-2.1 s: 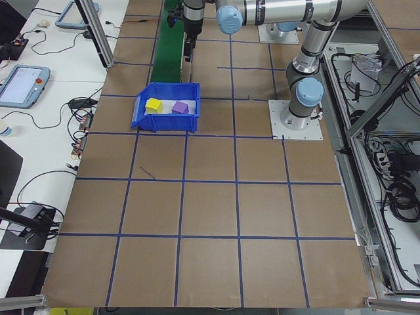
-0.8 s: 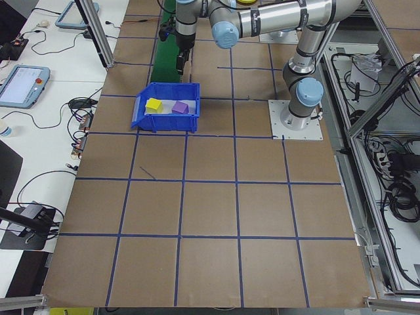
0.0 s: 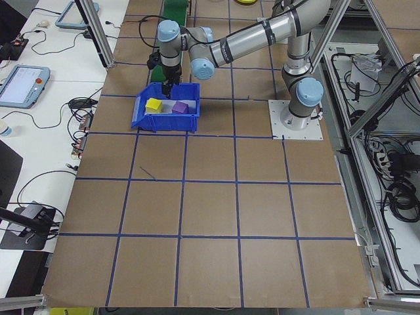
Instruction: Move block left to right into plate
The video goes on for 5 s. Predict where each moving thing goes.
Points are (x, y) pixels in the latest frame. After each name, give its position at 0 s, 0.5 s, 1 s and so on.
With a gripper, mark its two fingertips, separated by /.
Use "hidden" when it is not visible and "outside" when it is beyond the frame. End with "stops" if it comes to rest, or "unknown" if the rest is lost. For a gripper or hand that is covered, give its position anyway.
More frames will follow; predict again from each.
purple block: (180, 108) (180, 108) (180, 108) (178, 100) (173, 84) (168, 67) (164, 58) (163, 61) (163, 65) hidden hidden
robot's left gripper: (168, 97)/(177, 85) (170, 106)/(178, 93) (174, 112)/(181, 99) (181, 112)/(183, 108) (176, 103)/(178, 100) (168, 68)/(170, 66) (162, 56)/(164, 54) (162, 67)/(169, 55) (162, 64)/(169, 53) (161, 71)/(167, 59) (160, 91)/(166, 78)

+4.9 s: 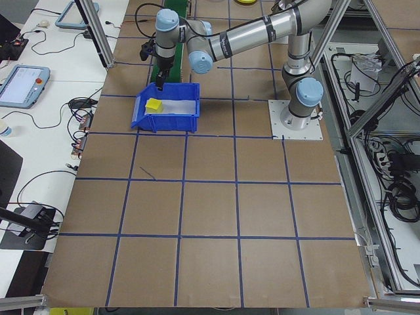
purple block: hidden hidden (166, 49) (166, 46) hidden hidden hidden hidden hidden (170, 25) (170, 23)
yellow block: (154, 106) (154, 106) (154, 106) (154, 106) (151, 95) (154, 76) (162, 60) (164, 64) (166, 65) (167, 61) (167, 58)
robot's left gripper: (160, 89)/(166, 76) (155, 102)/(163, 90) (151, 110)/(160, 98) (153, 110)/(158, 104) (150, 96)/(154, 90) (155, 61)/(160, 55) (162, 62)/(167, 56) (161, 66)/(170, 56) (168, 57)/(176, 47) (188, 60)/(195, 49) (194, 55)/(196, 43)
robot's right gripper: outside outside outside outside (176, 1)/outside (175, 4)/(177, 2) (171, 7)/(173, 4) (169, 8)/(171, 6) (168, 7)/(170, 5) (167, 7)/(171, 6) (167, 10)/(171, 8)

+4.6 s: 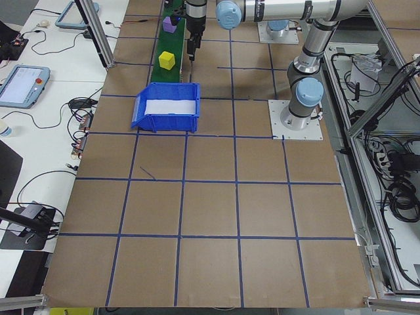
yellow block: (167, 60) (167, 57) (168, 53) (168, 49) (169, 45) (170, 41) (170, 38) (171, 35) (171, 31) (172, 28) (172, 24)
robot's right gripper: (167, 8)/(171, 7) (167, 10)/(171, 9) (167, 11)/(171, 10) (166, 13)/(170, 11) (168, 15)/(170, 13) (172, 2)/outside outside outside outside outside outside

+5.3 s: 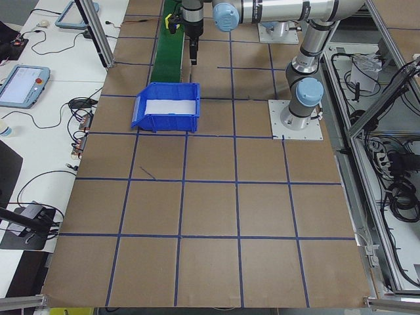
yellow block: (172, 22) (172, 19) (173, 16) (173, 13) (174, 10) (174, 8) hidden hidden hidden hidden hidden
robot's right gripper: outside outside outside (165, 5)/(171, 4) (166, 7)/(173, 5) (172, 11)/(174, 10) (178, 0)/outside outside outside outside outside

